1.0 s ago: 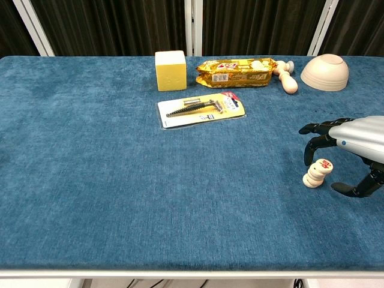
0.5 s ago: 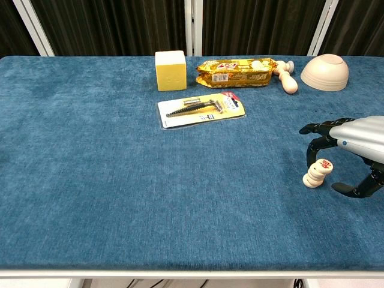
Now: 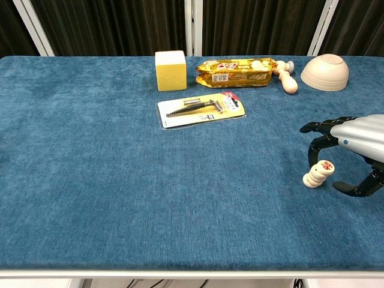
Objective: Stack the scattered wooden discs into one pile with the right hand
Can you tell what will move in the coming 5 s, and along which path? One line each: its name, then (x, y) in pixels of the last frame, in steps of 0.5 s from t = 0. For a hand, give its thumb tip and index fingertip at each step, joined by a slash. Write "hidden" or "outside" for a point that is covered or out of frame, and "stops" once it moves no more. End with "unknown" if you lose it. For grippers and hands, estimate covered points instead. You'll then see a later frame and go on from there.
right robot hand: (334, 185)/(313, 167) (331, 183)/(296, 143) (326, 187)/(286, 137) (322, 187)/(283, 137) (319, 186)/(282, 136) (318, 185)/(281, 136) (332, 179)/(290, 125) (353, 167)/(315, 127) (373, 161)/(344, 158) (364, 173)/(335, 172) (361, 174)/(332, 173)

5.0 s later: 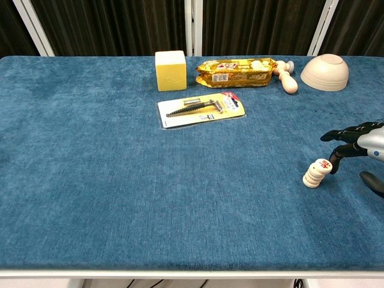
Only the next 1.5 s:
right robot hand: (361, 174)/(332, 173) (357, 173)/(329, 172) (382, 153)/(352, 150) outside

